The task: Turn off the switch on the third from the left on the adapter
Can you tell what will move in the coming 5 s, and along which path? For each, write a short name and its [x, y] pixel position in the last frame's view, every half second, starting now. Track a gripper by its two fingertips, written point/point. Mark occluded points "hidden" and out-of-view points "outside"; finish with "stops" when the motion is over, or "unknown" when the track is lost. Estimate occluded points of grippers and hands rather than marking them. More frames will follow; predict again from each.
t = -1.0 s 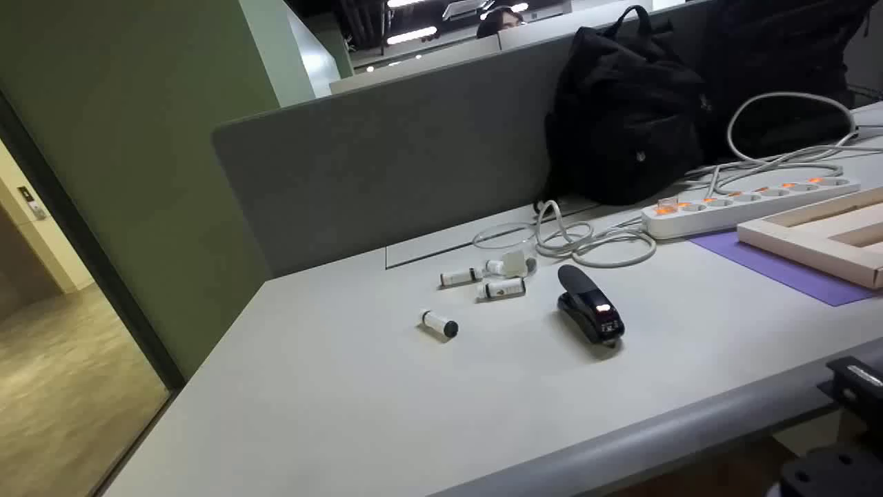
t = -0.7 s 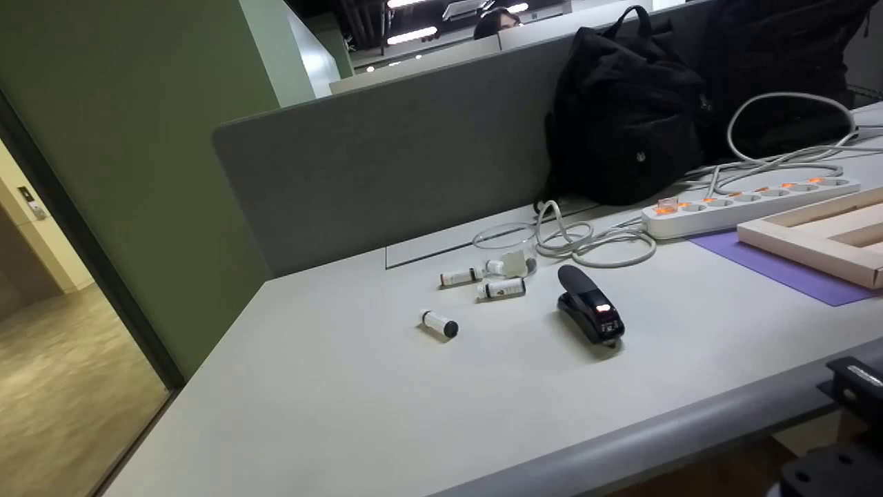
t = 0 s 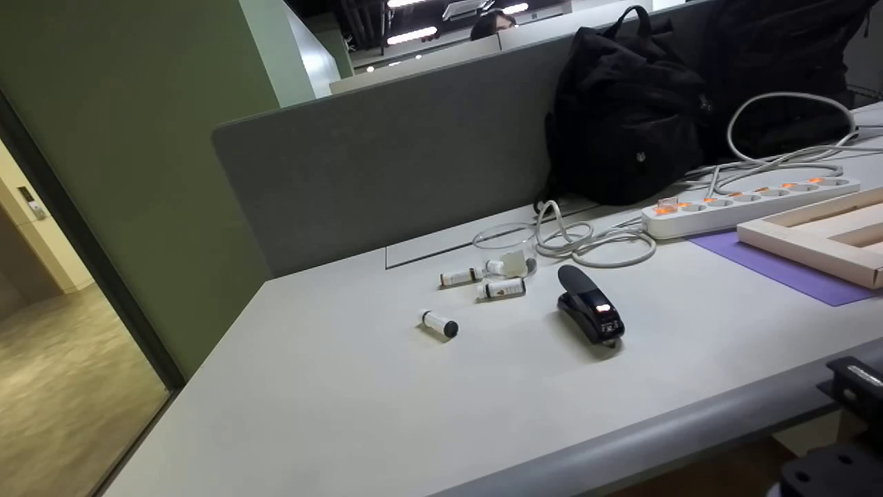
black robot gripper: outside outside [752, 91]/[771, 95] [750, 143]/[760, 146] [747, 161]/[753, 164] [721, 170]/[727, 172] [693, 191]/[698, 193] [698, 196]/[704, 199] stops

